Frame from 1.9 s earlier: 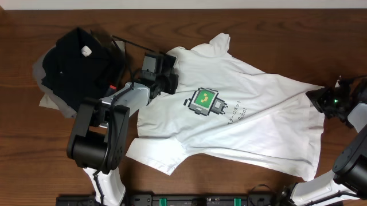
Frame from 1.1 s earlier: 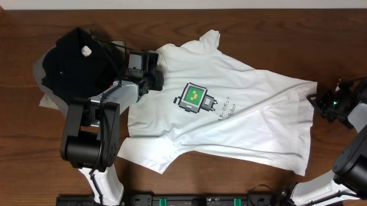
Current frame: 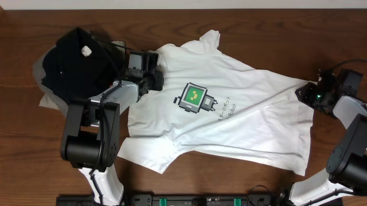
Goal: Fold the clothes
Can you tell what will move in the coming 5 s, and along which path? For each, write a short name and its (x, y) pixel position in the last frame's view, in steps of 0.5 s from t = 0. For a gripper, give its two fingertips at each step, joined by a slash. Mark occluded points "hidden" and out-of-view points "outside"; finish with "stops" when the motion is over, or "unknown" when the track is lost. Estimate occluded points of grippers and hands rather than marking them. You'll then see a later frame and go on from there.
white robot-print T-shirt: (218, 108) (218, 108) (219, 108) (220, 108) (222, 107) (222, 107) (222, 107) (223, 107) (234, 114) stops
robot's left gripper: (157, 76)/(159, 77) (157, 76)/(159, 77) (157, 76)/(159, 76) (157, 76)/(159, 76) (157, 76)/(159, 76) (157, 76)/(159, 76) (157, 75)/(159, 75) (157, 75)/(159, 75) (158, 75)/(159, 75) (169, 81)/(173, 82) (170, 82)/(174, 83)
robot's right gripper: (296, 91)/(300, 94) (297, 92)/(297, 92) (312, 97)/(312, 97) (321, 100)/(321, 100) (323, 103)/(328, 108) (306, 119)/(312, 125) (295, 122)/(301, 128) (306, 132)/(306, 132) (322, 134)/(322, 134) (324, 135)/(324, 135) (334, 147)/(334, 147)

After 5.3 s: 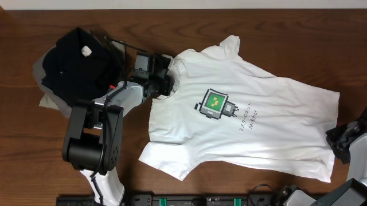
white robot-print T-shirt: (240, 115) (240, 115) (216, 103) (207, 98) (206, 98) (208, 97) (214, 94) (223, 90) stops
robot's left gripper: (170, 79)/(174, 81) (173, 78)/(173, 78) (153, 66)/(154, 66) (140, 66)/(143, 65) (137, 59)/(144, 59) (151, 65)/(159, 65) (162, 69)/(170, 70) (159, 74)/(171, 76) (155, 71)/(170, 73) (153, 73)/(169, 76) (153, 74)/(169, 77)
robot's right gripper: (334, 142)/(338, 150) (324, 112)/(330, 122) (316, 106)/(321, 114) (292, 109)/(300, 118) (310, 95)/(310, 95) (294, 86)/(294, 86) (302, 65)/(302, 65) (306, 40)/(311, 46) (322, 67)/(331, 75) (298, 111)/(304, 116) (297, 116)/(307, 127)

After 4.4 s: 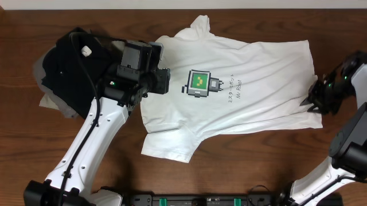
robot's right gripper: (300, 106)/(306, 111) (297, 112)/(308, 124) (301, 118)/(302, 120) (301, 112)/(307, 119) (305, 118)/(305, 118) (319, 119)/(322, 125) (307, 108)/(311, 114) (300, 116)/(300, 116) (309, 106)/(316, 114) (304, 97)/(310, 103) (300, 107)/(304, 111)

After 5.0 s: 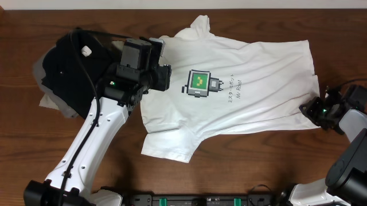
white robot-print T-shirt: (225, 89) (226, 90) (227, 92) (227, 92) (227, 92) (227, 92) (227, 92) (228, 94) (230, 96) stops
robot's right gripper: (300, 107)/(304, 111) (300, 127)/(300, 127) (304, 109)/(311, 118) (308, 103)/(315, 111) (302, 102)/(309, 108) (303, 104)/(310, 109) (302, 109)/(302, 109) (315, 120)/(315, 120) (319, 122)/(331, 138) (313, 126)/(321, 136) (319, 117)/(319, 117)

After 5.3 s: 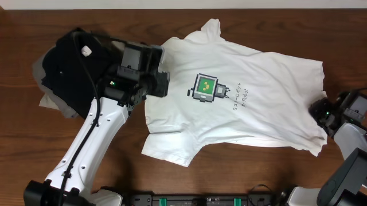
white robot-print T-shirt: (231, 96) (231, 96) (231, 94) (231, 89) (231, 88) (231, 88) (231, 88) (232, 88) (235, 89) (238, 90) (238, 90)
robot's left gripper: (152, 77)/(168, 81) (159, 102)/(169, 104) (167, 113)/(174, 115) (164, 111)/(179, 116) (165, 109)/(180, 114) (165, 108)/(180, 113) (165, 108)/(180, 113) (166, 106)/(181, 112) (164, 109)/(180, 115) (161, 125)/(178, 130) (169, 151)/(187, 156)
robot's right gripper: (310, 105)/(314, 110) (295, 125)/(295, 125) (305, 104)/(305, 104) (297, 82)/(299, 87) (320, 115)/(321, 118) (321, 114)/(323, 119) (315, 106)/(316, 111) (312, 101)/(314, 106) (316, 116)/(316, 116) (344, 122)/(344, 122) (343, 119)/(343, 119)

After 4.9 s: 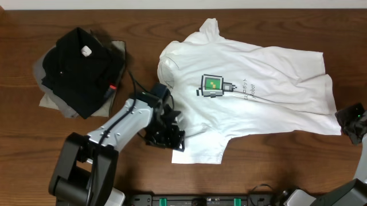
white robot-print T-shirt: (238, 90) (238, 90) (238, 90) (238, 91) (238, 93) (237, 97) stops
robot's left gripper: (167, 147)/(184, 151) (175, 160)/(175, 161) (152, 146)/(161, 146) (165, 150)/(181, 153) (174, 154)/(175, 154) (143, 146)/(144, 146) (141, 144)/(147, 143) (161, 150)/(174, 156) (173, 161)/(185, 169) (171, 158)/(173, 158) (148, 142)/(168, 143)
robot's right gripper: (343, 119)/(343, 120) (342, 118)/(343, 119) (334, 119)/(335, 122) (330, 117)/(332, 121) (328, 116)/(330, 120) (325, 118)/(328, 123) (308, 137)/(312, 143) (303, 137)/(308, 145) (302, 136)/(307, 145) (302, 135)/(307, 144) (302, 133)/(307, 142)

